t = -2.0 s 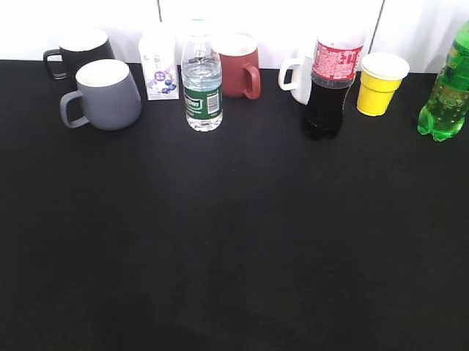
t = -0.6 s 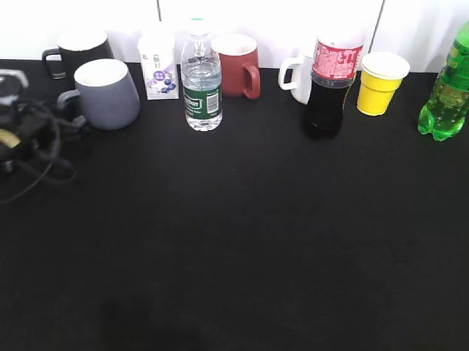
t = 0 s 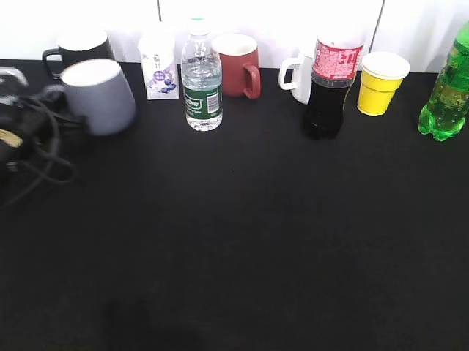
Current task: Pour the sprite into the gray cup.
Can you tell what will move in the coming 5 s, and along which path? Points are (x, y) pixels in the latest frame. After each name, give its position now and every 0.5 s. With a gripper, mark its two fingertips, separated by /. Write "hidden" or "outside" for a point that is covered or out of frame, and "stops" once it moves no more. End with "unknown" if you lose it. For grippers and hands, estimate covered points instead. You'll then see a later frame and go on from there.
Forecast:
gray mug: (95, 97) (101, 139) (115, 146) (115, 146) (158, 169) (187, 190) (189, 195) stops
green sprite bottle: (451, 85) (451, 85) (451, 85) (451, 84) (388, 81) (302, 106) (307, 99) (309, 99) (309, 97) (309, 96) (307, 87)
robot's left gripper: (56, 99)/(61, 99) (62, 125)/(66, 126) (80, 129)/(83, 130) (80, 129)/(84, 130) (122, 141)/(126, 143) (158, 156)/(161, 158) (161, 159)/(164, 161) (161, 154)/(164, 157) stops
robot's right gripper: outside outside (454, 105)/outside (434, 88)/(468, 91) (373, 104)/(405, 94) (302, 130)/(317, 97) (321, 101)/(330, 67) (321, 89)/(326, 55) (322, 85)/(327, 51) (321, 84)/(326, 50) (318, 84)/(328, 49)

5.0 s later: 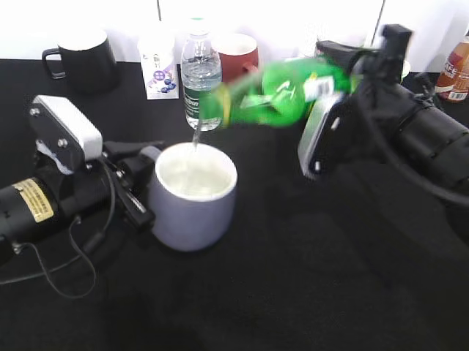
gray mug: (189, 196) (135, 141) (96, 98) stops
green sprite bottle: (307, 87) (399, 100) (468, 103) (467, 80) (458, 81) (445, 82) stops
robot's left gripper: (163, 153)/(166, 156) (85, 111)/(89, 112) (61, 90)/(65, 90) (56, 99)/(72, 101) (41, 67)/(61, 69) (44, 66)/(64, 68) (44, 83)/(69, 85) outside/(14, 151) outside stops
robot's right gripper: (318, 84)/(328, 49) (334, 73)/(367, 67) outside (467, 64)/outside (442, 83)/(468, 85) (424, 95)/(460, 94) (443, 115)/outside outside outside outside outside

